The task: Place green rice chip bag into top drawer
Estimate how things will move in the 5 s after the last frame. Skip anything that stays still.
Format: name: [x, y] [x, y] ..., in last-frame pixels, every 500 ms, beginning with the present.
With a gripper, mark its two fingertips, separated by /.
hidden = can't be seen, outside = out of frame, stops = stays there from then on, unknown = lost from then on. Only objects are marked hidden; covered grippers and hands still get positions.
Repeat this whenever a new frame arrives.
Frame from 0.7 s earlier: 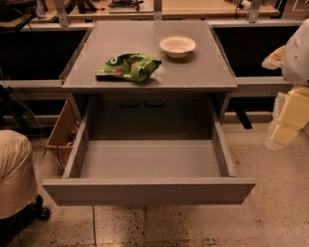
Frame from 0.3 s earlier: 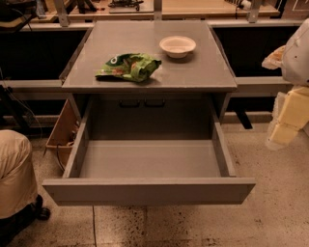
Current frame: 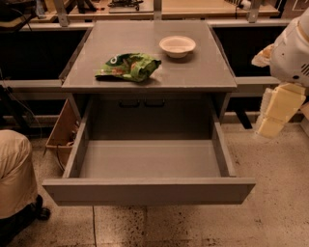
robot gripper: [261, 138]/[254, 62] [224, 117]/[227, 50] [200, 105]/[209, 43] [182, 98]/[196, 40] [166, 93]/[183, 39] [148, 89]/[168, 39] [127, 80]/[148, 37] [117, 79]/[137, 41] [115, 79]/[133, 48] [118, 80]/[131, 55] [123, 79]/[129, 64]

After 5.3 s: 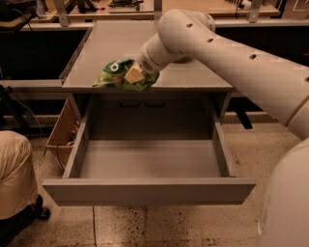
green rice chip bag: [127, 75] [138, 78] [146, 88] [150, 97] [154, 105] [157, 117] [157, 135] [157, 146] [157, 150] stops
robot gripper: [127, 80]/[133, 65] [137, 82]/[144, 67] [149, 92]/[155, 75] [152, 101]/[159, 84] [156, 110]/[162, 92] [159, 122]/[165, 104] [160, 138]/[166, 121] [160, 150]/[165, 133] [159, 153]/[165, 137] stops

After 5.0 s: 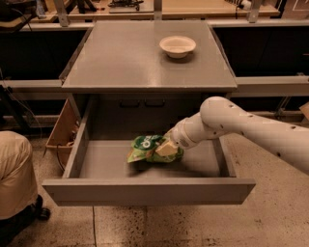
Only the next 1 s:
robot gripper: [158, 152]/[163, 137] [159, 159]/[168, 134] [164, 166]/[180, 125]

